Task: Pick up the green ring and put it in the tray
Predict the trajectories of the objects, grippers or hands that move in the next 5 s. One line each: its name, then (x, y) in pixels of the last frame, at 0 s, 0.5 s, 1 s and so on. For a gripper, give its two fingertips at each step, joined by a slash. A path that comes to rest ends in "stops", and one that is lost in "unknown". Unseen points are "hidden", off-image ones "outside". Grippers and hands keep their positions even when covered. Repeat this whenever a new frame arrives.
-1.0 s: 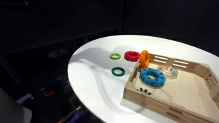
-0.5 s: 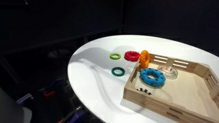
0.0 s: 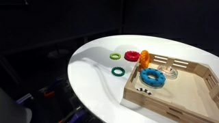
gripper: outside outside outside/(99, 0) (127, 25)/(111, 23) (128, 31)/(112, 28) (128, 37)/(112, 33) (128, 54)/(113, 47) (126, 69)/(113, 60) (125, 77)/(113, 67) (124, 76)/(112, 66) (122, 76)/(110, 67)

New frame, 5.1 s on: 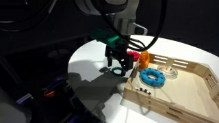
dark green ring: (118, 71) (118, 71) (118, 71) (118, 71) (121, 65) (130, 52) (145, 49) (149, 59) (147, 69) stops
gripper: (122, 76)/(110, 67) (125, 74)/(112, 66) (125, 74)/(113, 66) (124, 74)/(115, 68) (125, 69)/(116, 64) (137, 55)/(126, 50) (154, 52)/(143, 46) (160, 58)/(145, 49) (153, 54)/(137, 45) (139, 39)/(120, 32) (135, 30)/(115, 25)

